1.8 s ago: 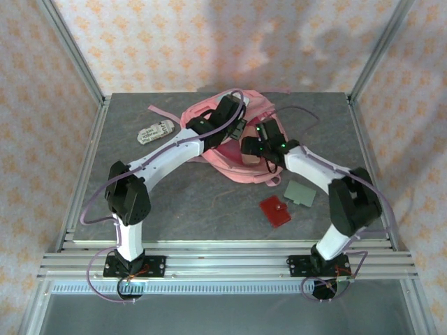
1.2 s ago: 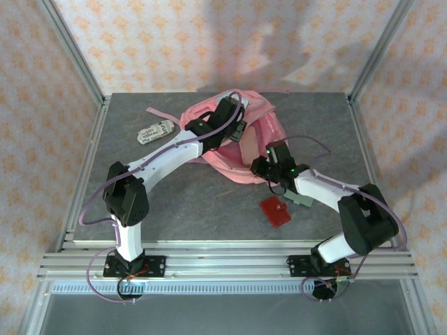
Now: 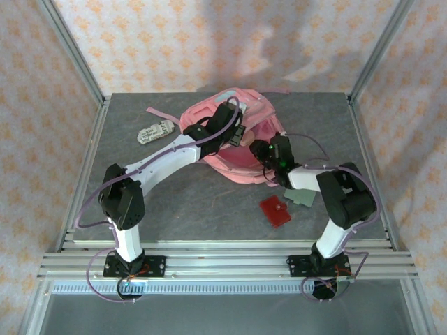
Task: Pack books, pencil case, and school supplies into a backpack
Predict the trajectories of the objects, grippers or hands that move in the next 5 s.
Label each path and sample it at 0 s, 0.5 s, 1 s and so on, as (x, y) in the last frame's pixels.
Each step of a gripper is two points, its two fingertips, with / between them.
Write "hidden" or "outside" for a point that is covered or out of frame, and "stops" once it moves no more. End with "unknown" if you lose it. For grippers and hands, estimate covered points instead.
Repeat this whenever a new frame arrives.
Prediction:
newsprint-pattern glasses case: (156, 132) (156, 132) (156, 132) (156, 132) (156, 132) (158, 135) (165, 139) (169, 142) (171, 145) stops
robot's left gripper: (241, 127)/(241, 127) (241, 128)/(241, 128) (232, 128)/(240, 131) (171, 100)/(196, 100) (151, 118)/(171, 113) (156, 122)/(174, 117) (164, 135)/(183, 131) (167, 136)/(177, 136) (176, 125)/(183, 122) (211, 127)/(222, 121) (158, 136)/(174, 125)
robot's right gripper: (249, 146)/(254, 149) (238, 132)/(240, 133) (261, 158)/(269, 161) (255, 166)/(267, 167) (254, 168)/(266, 169) (254, 170)/(266, 171) (253, 172)/(265, 173) (254, 172)/(265, 173) (238, 169)/(249, 167) (221, 165)/(231, 160) (227, 165)/(239, 161)

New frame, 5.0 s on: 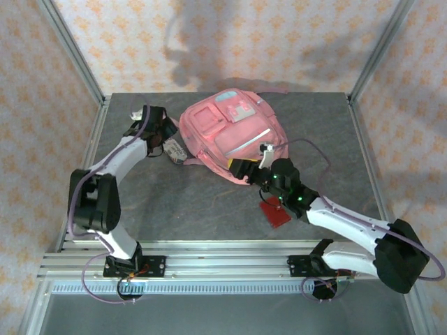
newsprint-pattern glasses case: (172, 147) (169, 147) (182, 146) (195, 144) (215, 142) (228, 142) (274, 143) (295, 147) (293, 152) (276, 155) (235, 142)
robot's left gripper: (158, 135)/(174, 125) (163, 139)/(179, 129) (167, 143)/(177, 137) (181, 130)/(192, 123) (215, 132)/(225, 126) (221, 131)/(235, 122) (236, 137)/(254, 138) (244, 143)/(258, 153) (251, 150)/(251, 150) (244, 116)/(244, 116) (237, 109)/(237, 109)
robot's right gripper: (227, 165)/(239, 161) (234, 168)/(246, 165) (237, 167)/(250, 164) (221, 172)/(233, 168) (209, 162)/(219, 159) (219, 158)/(225, 157) (271, 154)/(277, 155) (282, 160)/(288, 162) (281, 162)/(287, 164) (269, 165)/(275, 167) (227, 147)/(232, 148)

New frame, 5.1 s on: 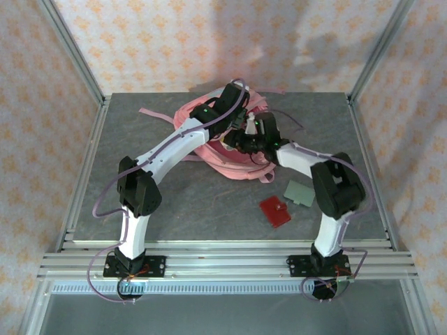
pink backpack: (228, 133) (228, 133) (228, 134) (228, 135) (229, 134) (229, 134) (229, 135) (227, 137) (214, 134) (218, 133) (220, 133)
robot's left gripper: (238, 109)/(238, 109) (237, 111)/(237, 111) (238, 114)/(238, 114) (239, 120)/(239, 120) (224, 129)/(238, 130) (187, 132)/(202, 127) (199, 128)/(199, 128) (196, 133)/(196, 133) (195, 145)/(195, 145) (201, 146)/(201, 146) (201, 146)/(201, 146)
robot's right gripper: (220, 142)/(225, 143) (218, 142)/(228, 146) (218, 150)/(221, 151) (222, 153)/(226, 155) (252, 162)/(261, 164) (249, 165)/(258, 167) (251, 160)/(260, 163) (248, 164)/(257, 167) (238, 140)/(248, 142) (211, 165)/(221, 165) (211, 163)/(211, 163)

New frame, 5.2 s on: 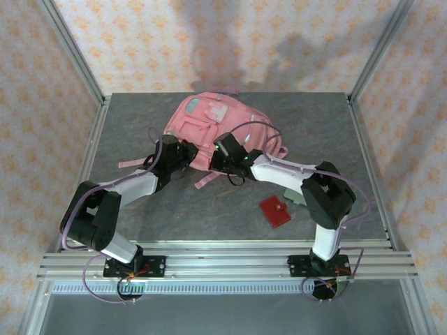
pink backpack: (220, 133) (220, 133) (223, 133) (226, 135) (227, 137) (227, 137) (228, 136) stops
robot's left gripper: (202, 147)/(202, 147) (203, 147)/(203, 147) (200, 147)/(200, 147) (194, 125)/(195, 124) (194, 146)/(203, 140) (205, 162)/(213, 157) (212, 154)/(212, 154) (210, 150)/(210, 150) (184, 125)/(193, 121) (196, 165)/(207, 158) (209, 162)/(209, 162)
robot's right gripper: (213, 164)/(213, 164) (215, 162)/(215, 162) (249, 169)/(249, 169) (227, 172)/(227, 172) (214, 176)/(214, 176) (214, 176)/(214, 176) (225, 176)/(225, 176) (250, 170)/(250, 170) (215, 178)/(215, 178) stops

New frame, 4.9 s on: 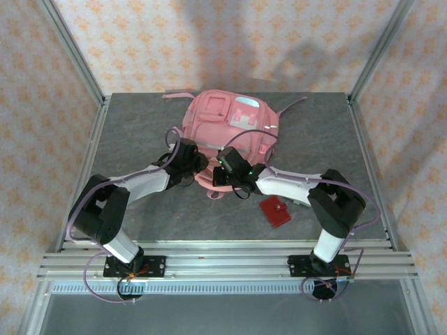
robot's left gripper: (207, 163)/(210, 160) (208, 158)/(208, 158) (201, 145)/(201, 145) (200, 140)/(200, 140) (201, 140)/(201, 140) (201, 140)/(201, 140) (204, 142)/(204, 142) (199, 134)/(199, 134) (186, 149)/(196, 143) (206, 154)/(214, 148) (212, 152)/(212, 152)
robot's right gripper: (213, 177)/(213, 177) (231, 176)/(231, 176) (250, 176)/(250, 176) (228, 164)/(237, 162) (223, 161)/(228, 160) (223, 162)/(223, 162) (237, 161)/(237, 161) (235, 162)/(235, 162) (218, 164)/(218, 164) (217, 164)/(217, 164) (228, 164)/(228, 164)

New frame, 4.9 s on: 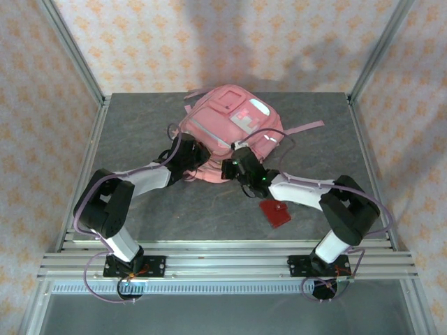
pink backpack: (229, 133) (229, 133) (229, 133) (227, 137) (225, 139) (223, 139) (218, 138) (217, 137) (215, 138) (218, 142) (223, 143)
robot's left gripper: (212, 152)/(212, 152) (212, 151)/(212, 151) (212, 151)/(212, 151) (206, 147)/(206, 147) (193, 146)/(194, 146) (189, 151)/(198, 147) (203, 159)/(214, 157) (200, 160)/(210, 158) (199, 160)/(211, 158) (197, 154)/(211, 150) (202, 150)/(202, 150)
robot's right gripper: (222, 165)/(222, 165) (252, 150)/(252, 150) (258, 140)/(258, 140) (257, 152)/(257, 152) (241, 136)/(248, 137) (222, 140)/(230, 140) (217, 140)/(222, 140) (212, 142)/(219, 141) (213, 139)/(213, 139) (215, 138)/(215, 138) (218, 139)/(218, 139)

